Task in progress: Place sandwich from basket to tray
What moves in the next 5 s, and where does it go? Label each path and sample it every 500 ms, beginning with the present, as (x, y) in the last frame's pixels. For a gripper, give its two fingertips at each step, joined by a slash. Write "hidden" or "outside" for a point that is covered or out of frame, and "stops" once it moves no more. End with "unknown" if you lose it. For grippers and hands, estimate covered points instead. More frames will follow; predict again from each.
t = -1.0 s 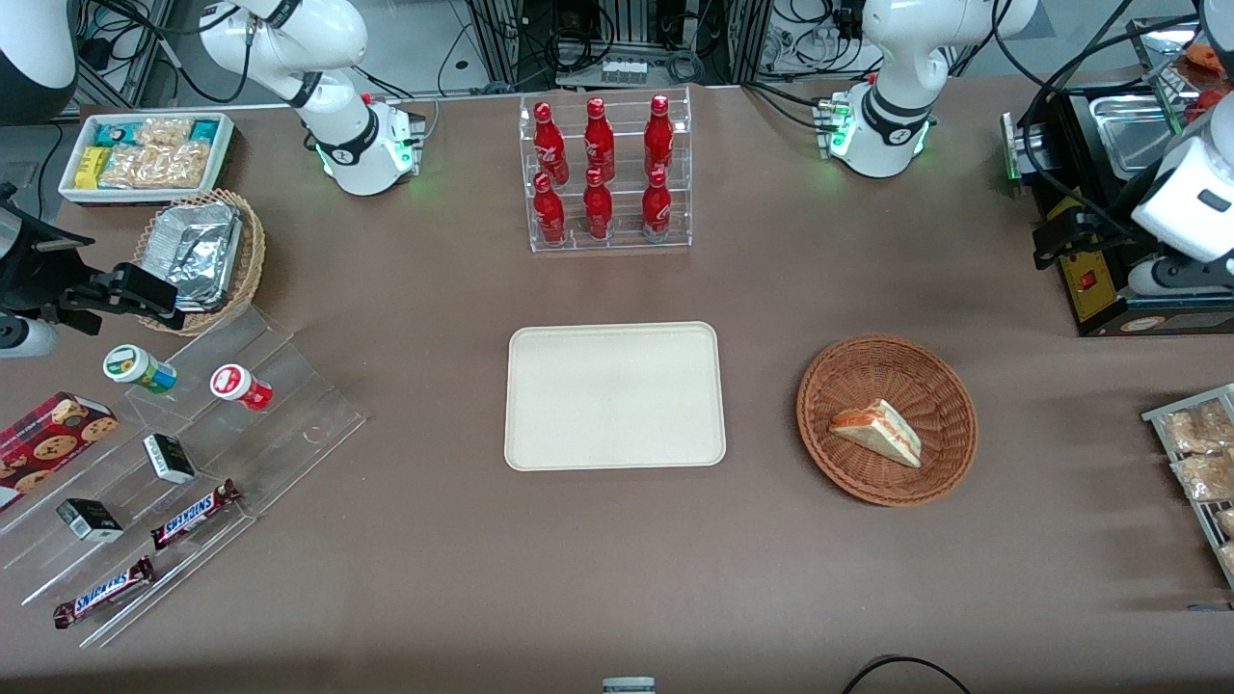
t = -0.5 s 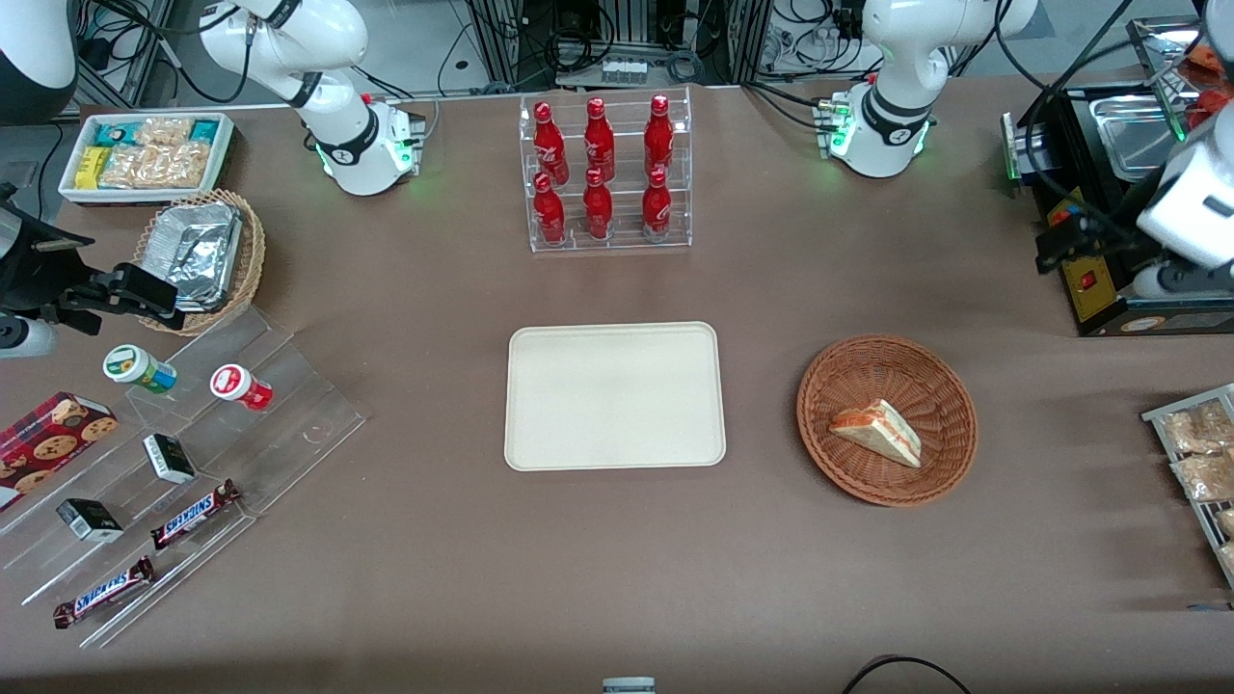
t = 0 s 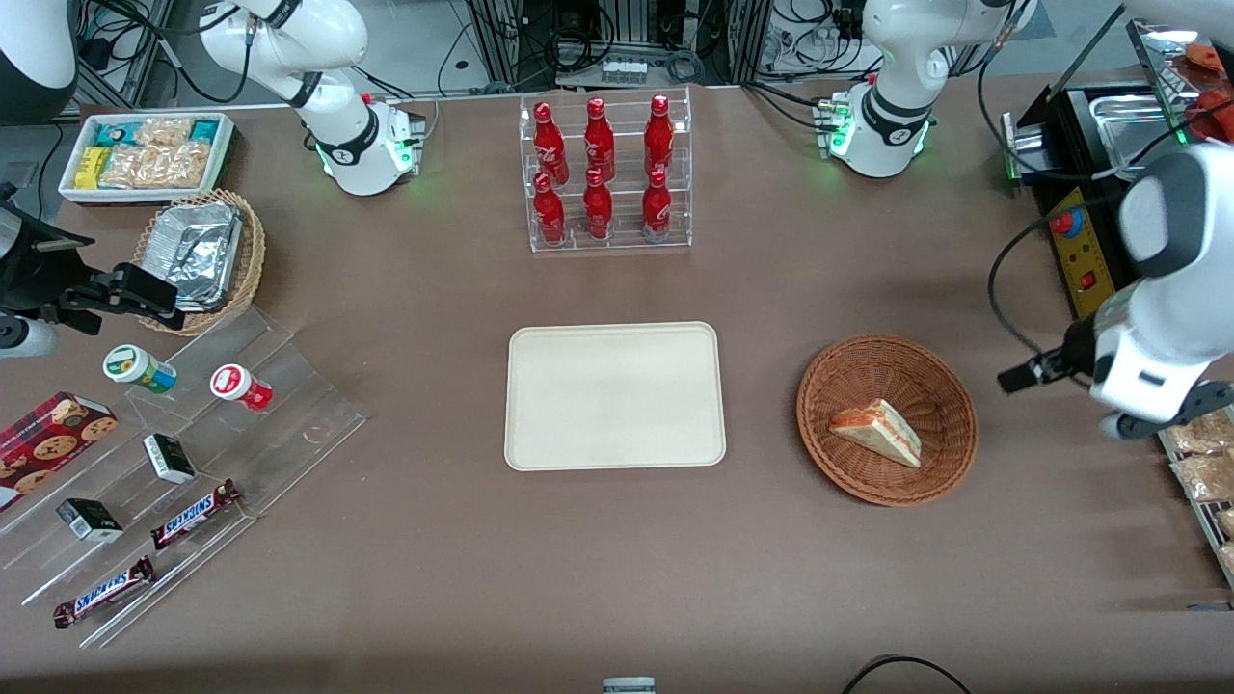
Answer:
triangular sandwich: (877, 432) (877, 432) (877, 432) (877, 432) (877, 432) (879, 430) (851, 413) (752, 404) (675, 403) (633, 403) (619, 403)
gripper: (1004, 387)/(1063, 362) (944, 439)/(980, 398) (883, 451)/(913, 408) (879, 453)/(905, 410) (865, 451)/(888, 413) (872, 439)/(881, 426) (879, 407)/(886, 400) (732, 375)/(741, 371) (655, 380)/(664, 378) (619, 380)/(628, 379) (612, 383)/(620, 383)

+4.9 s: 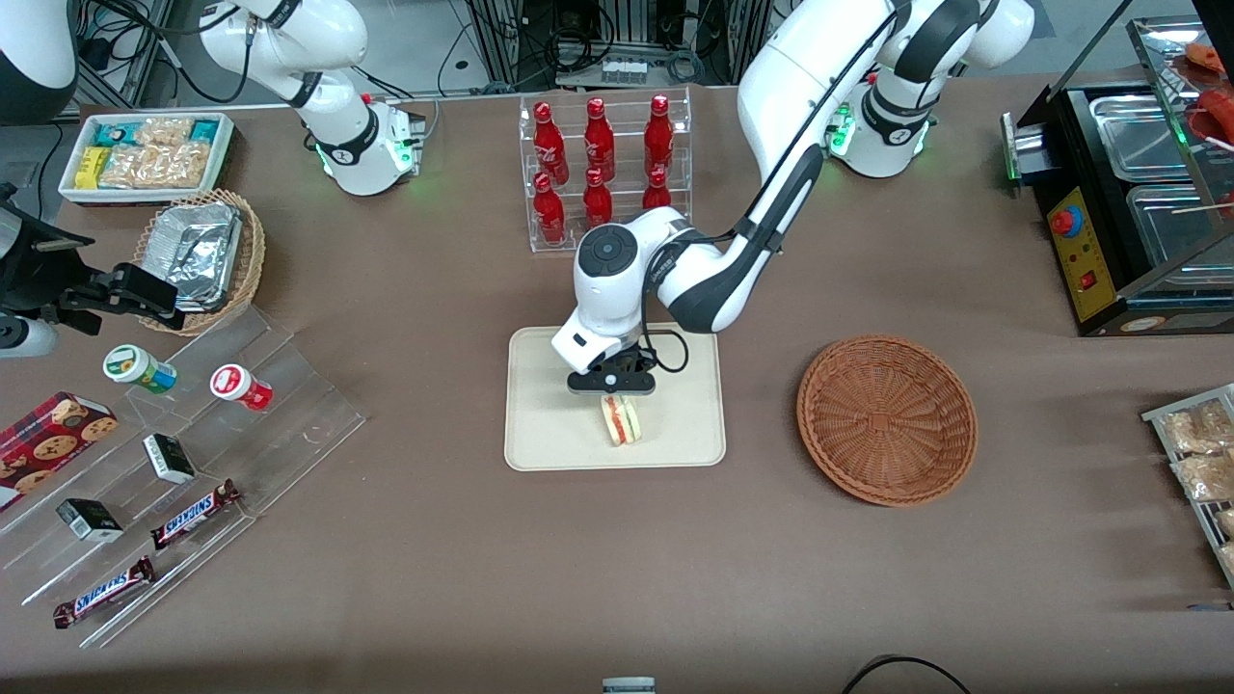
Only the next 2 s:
gripper: (611, 383)/(620, 383) (603, 384)/(628, 385) (597, 383)/(652, 380) (791, 374)/(855, 343) (943, 354)/(1016, 331)

